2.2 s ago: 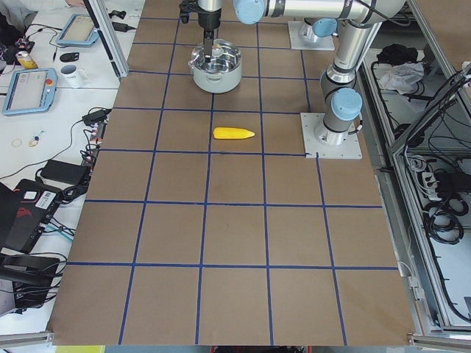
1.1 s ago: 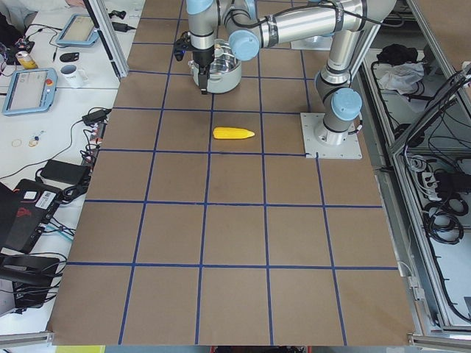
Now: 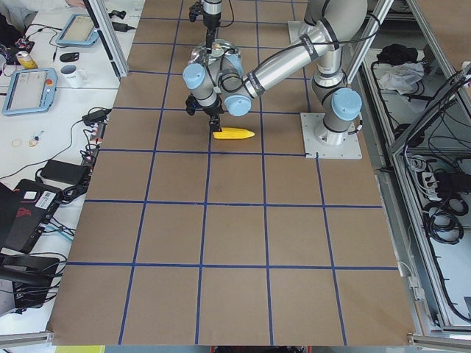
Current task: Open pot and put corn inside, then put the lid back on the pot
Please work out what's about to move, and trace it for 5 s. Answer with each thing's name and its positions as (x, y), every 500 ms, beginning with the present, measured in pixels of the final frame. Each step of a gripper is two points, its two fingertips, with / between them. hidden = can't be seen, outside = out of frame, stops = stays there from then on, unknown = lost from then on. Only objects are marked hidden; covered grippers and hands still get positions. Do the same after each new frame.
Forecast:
yellow corn cob: (233, 133) (234, 133) (234, 130) (233, 120) (223, 91) (208, 52) (211, 43) (213, 49) (215, 57) (216, 65) (217, 69)
glass pot lid: (216, 56) (216, 56) (216, 48) (216, 23) hidden hidden hidden hidden hidden hidden hidden
left gripper (near arm): (216, 134)/(216, 126) (218, 137)/(218, 129) (219, 136)/(219, 129) (221, 126)/(220, 119) (213, 95)/(213, 89) (200, 55)/(200, 49) (202, 46)/(202, 41) (203, 52)/(203, 47) (204, 59)/(204, 54) (205, 64)/(205, 58) (203, 66)/(203, 59)
right gripper (far arm): (209, 53)/(209, 47) (212, 52)/(212, 47) (214, 44)/(214, 39) (214, 16)/(214, 13) outside outside outside outside outside outside outside

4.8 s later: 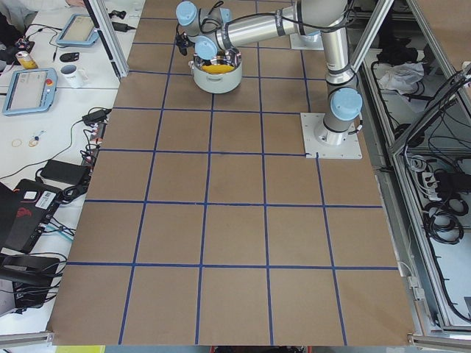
glass pot lid: hidden hidden hidden hidden (219, 46) (218, 50) (217, 54) stops
left gripper (near arm): (206, 66)/(206, 60) (200, 65)/(200, 58) (197, 62)/(197, 56) (200, 57)/(201, 51) (204, 52)/(205, 46) (207, 54)/(207, 48) (209, 56)/(210, 50) (212, 55)/(212, 49) (214, 53)/(214, 47) (218, 54)/(218, 48) (221, 54)/(221, 48)
right gripper (far arm): outside outside outside outside (219, 40)/(219, 37) (218, 44)/(218, 41) (217, 48)/(217, 44) (215, 49)/(215, 46) (214, 50)/(214, 46) (213, 47)/(213, 43) (211, 45)/(212, 40)

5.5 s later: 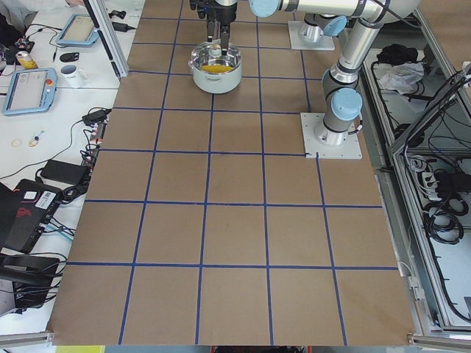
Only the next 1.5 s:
right gripper (far arm): (210, 42)/(210, 37) (216, 41)/(217, 36) stops

